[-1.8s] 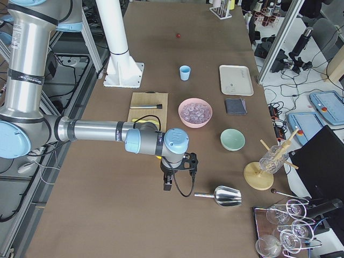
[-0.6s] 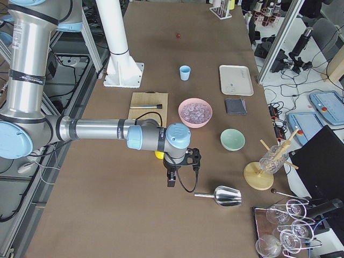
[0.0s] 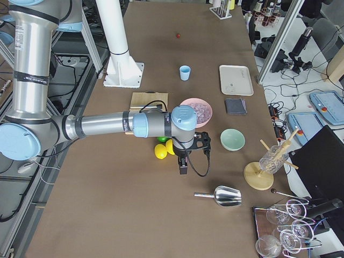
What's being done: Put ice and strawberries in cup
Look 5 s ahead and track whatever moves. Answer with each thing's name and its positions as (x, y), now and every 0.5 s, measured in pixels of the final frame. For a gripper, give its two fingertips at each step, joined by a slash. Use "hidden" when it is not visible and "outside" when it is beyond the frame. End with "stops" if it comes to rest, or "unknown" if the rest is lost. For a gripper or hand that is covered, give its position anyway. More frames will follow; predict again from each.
clear ice cube: (199, 117) (199, 117) (199, 117) (199, 117) (199, 117) (199, 117) (199, 117) (200, 115) (202, 109) (201, 93) (195, 75)
robot's right gripper: (180, 154)/(182, 172) (192, 135)/(194, 152) (201, 112)/(200, 126) (199, 104)/(198, 117) (197, 107)/(196, 119) (195, 109)/(195, 119) (197, 109)/(198, 118) (198, 111)/(199, 117) (199, 108)/(200, 112) (204, 88)/(204, 92) (196, 70)/(195, 74)

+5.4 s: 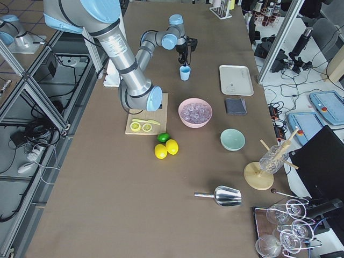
robot's right gripper: (186, 63)/(184, 66) (185, 64)/(184, 66) (186, 61)/(184, 69) (188, 70)/(186, 78) (198, 90)/(200, 100) (198, 106)/(201, 117) (197, 113)/(199, 122) (197, 113)/(199, 121) (196, 113)/(197, 120) (196, 114)/(197, 117) (196, 112)/(197, 115)

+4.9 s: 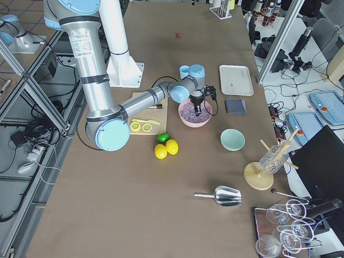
clear ice cube: (198, 115) (199, 105) (196, 85) (192, 71) (188, 65) (185, 65) hidden hidden hidden hidden hidden
robot's right gripper: (196, 113)/(197, 115) (197, 105)/(198, 108) (197, 83)/(197, 86) (191, 67)/(190, 69) (188, 62)/(187, 64) (186, 64)/(185, 66) (184, 64)/(182, 68) (191, 68)/(189, 76) (197, 84)/(198, 95) (195, 99)/(197, 110) (194, 107)/(196, 117)

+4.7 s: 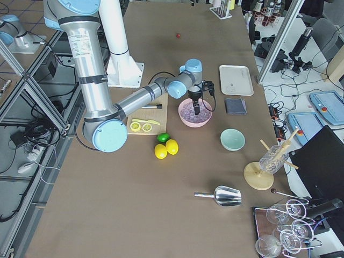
clear ice cube: hidden hidden hidden hidden hidden hidden (196, 108) (196, 107) (198, 97) (200, 88) (197, 79)
robot's right gripper: (194, 103)/(196, 114) (195, 109)/(196, 117) (194, 109)/(196, 116) (196, 106)/(197, 111) (195, 103)/(196, 108) (195, 102)/(195, 107) (195, 103)/(195, 108) (195, 103)/(195, 107) (197, 102)/(197, 104) (201, 91)/(201, 93) (198, 73)/(197, 76)

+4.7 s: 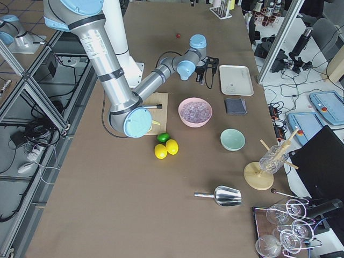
clear ice cube: (201, 83) (194, 76) (187, 69) (183, 66) hidden hidden hidden hidden hidden hidden hidden
robot's left gripper: (196, 3)/(191, 6) (196, 3)/(191, 6) (195, 3)/(191, 7) (195, 5)/(190, 8) (195, 5)/(190, 8) (195, 4)/(191, 7) (198, 4)/(193, 7) (200, 4)/(195, 7) (198, 7)/(194, 9) (192, 15)/(189, 18) (185, 24)/(182, 28)
robot's right gripper: (202, 82)/(201, 85) (192, 68)/(191, 70) (186, 63)/(185, 66) (185, 64)/(183, 67) (191, 65)/(187, 73) (202, 85)/(202, 95) (201, 119)/(204, 133) (181, 153)/(181, 171) (170, 167)/(167, 186) stops

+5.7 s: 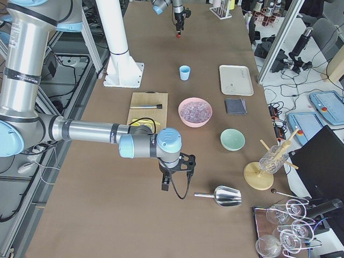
red strawberry: (178, 35) (178, 35) (178, 35) (178, 36) (180, 40) (182, 44) hidden hidden hidden hidden hidden
robot's left gripper: (181, 30)/(178, 34) (179, 32)/(176, 36) (178, 34)/(175, 37) (178, 35)/(176, 36) (179, 37)/(178, 38) (181, 48)/(180, 49) (178, 62)/(178, 62) (183, 66)/(182, 67) (184, 66)/(182, 66) (185, 63)/(184, 64) (194, 45)/(192, 48)

